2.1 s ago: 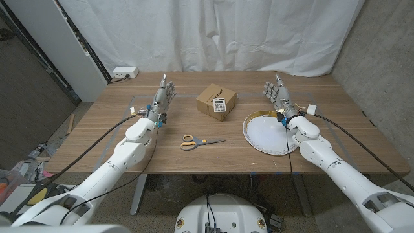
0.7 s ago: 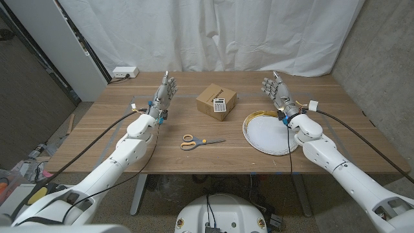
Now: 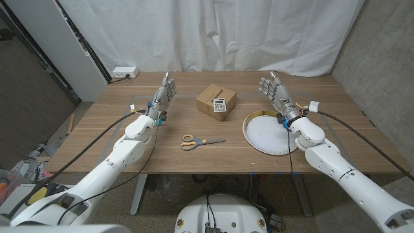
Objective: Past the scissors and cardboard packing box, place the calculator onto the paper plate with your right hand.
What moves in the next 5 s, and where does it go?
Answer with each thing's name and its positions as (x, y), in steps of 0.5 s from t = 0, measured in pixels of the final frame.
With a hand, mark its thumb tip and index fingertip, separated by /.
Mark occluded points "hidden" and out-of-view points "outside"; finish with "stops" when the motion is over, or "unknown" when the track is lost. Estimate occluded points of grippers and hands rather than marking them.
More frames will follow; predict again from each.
right robot hand: (272, 72)/(261, 78) (270, 72)/(260, 78) (267, 73)/(257, 78) (265, 75)/(255, 78) (261, 78)/(252, 79) (258, 81)/(250, 79) (253, 83)/(248, 79) (248, 88)/(245, 80) (244, 92)/(243, 81) (241, 97)/(242, 83) (237, 101)/(240, 85)

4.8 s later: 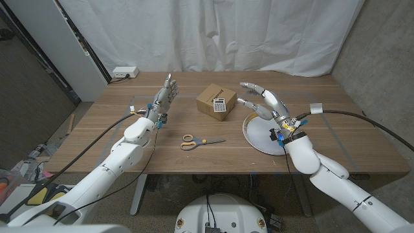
left robot hand: (170, 74)/(175, 80) (171, 74)/(176, 80) (171, 74)/(176, 80) (169, 75)/(174, 82) (166, 77)/(173, 83) (164, 77)/(171, 83) (160, 77)/(168, 83) (158, 78)/(166, 83) stops
right robot hand: (238, 100)/(241, 83) (235, 105)/(238, 88) (234, 110)/(236, 91) (229, 115)/(232, 95) (228, 119)/(228, 100) (227, 120)/(226, 103) (226, 122)/(223, 106) (224, 123)/(221, 109) (224, 123)/(219, 110) stops

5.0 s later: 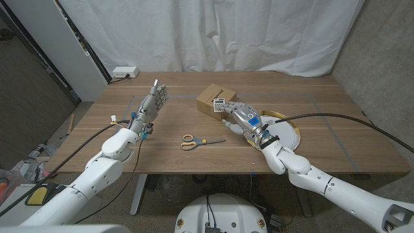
small white calculator: (219, 105) (219, 105) (219, 105) (219, 105) (219, 104) (218, 104) (217, 103) (217, 101) (218, 99) (222, 98) (228, 98)
right robot hand: (223, 120)/(217, 107) (223, 118)/(217, 106) (223, 117)/(217, 106) (223, 115)/(217, 105) (222, 113)/(216, 104) (221, 111)/(216, 104) (220, 108)/(215, 102) (219, 103)/(216, 99) (220, 100)/(218, 97) (224, 99)/(223, 96) (230, 99)/(229, 96)

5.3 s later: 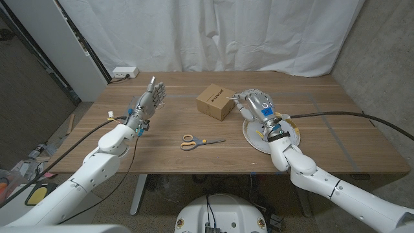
small white calculator: (233, 98) (241, 101) (248, 103) (253, 105) (258, 107) (263, 110) (268, 113) (269, 116) (270, 118) (269, 132) (268, 138)
left robot hand: (154, 77)/(162, 83) (156, 77)/(164, 82) (158, 77)/(166, 83) (161, 77)/(169, 83) (162, 76)/(170, 82) stops
right robot hand: (235, 100)/(234, 96) (243, 102)/(242, 99) (250, 104)/(249, 101) (255, 106)/(255, 103) (260, 109)/(260, 105) (265, 112)/(266, 108) (270, 115)/(270, 111) (271, 118)/(273, 114) (271, 119)/(273, 115) (271, 121)/(272, 115) (269, 119)/(272, 112)

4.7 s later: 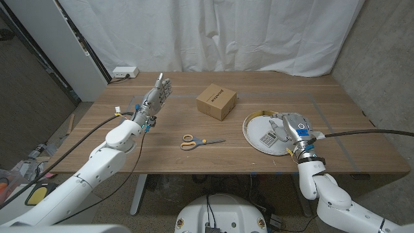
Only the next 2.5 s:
right robot hand: (270, 121)/(272, 115) (269, 118)/(273, 109) (267, 111)/(271, 102) (264, 104)/(268, 95) (263, 97)/(266, 91) (265, 91)/(265, 87)

